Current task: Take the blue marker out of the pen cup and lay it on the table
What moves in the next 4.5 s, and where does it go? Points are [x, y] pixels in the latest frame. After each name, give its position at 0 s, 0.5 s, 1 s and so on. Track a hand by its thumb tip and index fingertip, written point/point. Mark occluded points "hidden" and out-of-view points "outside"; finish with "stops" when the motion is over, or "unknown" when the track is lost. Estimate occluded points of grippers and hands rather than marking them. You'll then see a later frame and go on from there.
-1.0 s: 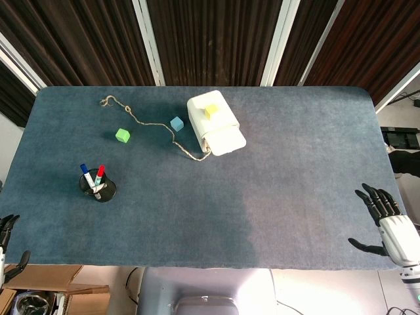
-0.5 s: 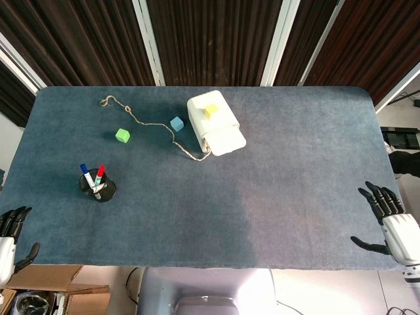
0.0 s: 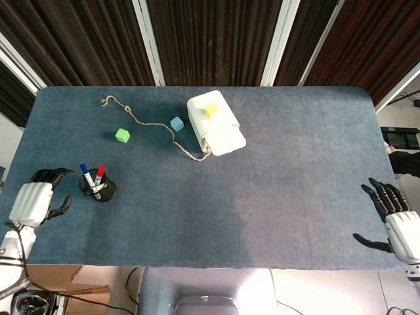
white marker with blue cap: [91, 181] [91, 181] [91, 181] [90, 181] [84, 179] [73, 175] [130, 171] [157, 169] [173, 183] [173, 184]
left robot hand: [69, 196]/[74, 172] [79, 180]/[83, 156] [82, 182]/[87, 161] [84, 178]/[86, 166] [81, 178]/[82, 171] [74, 180]/[73, 176] [133, 179]/[133, 173] [163, 173]/[165, 159] [142, 180]/[145, 142] [49, 213]/[42, 175]

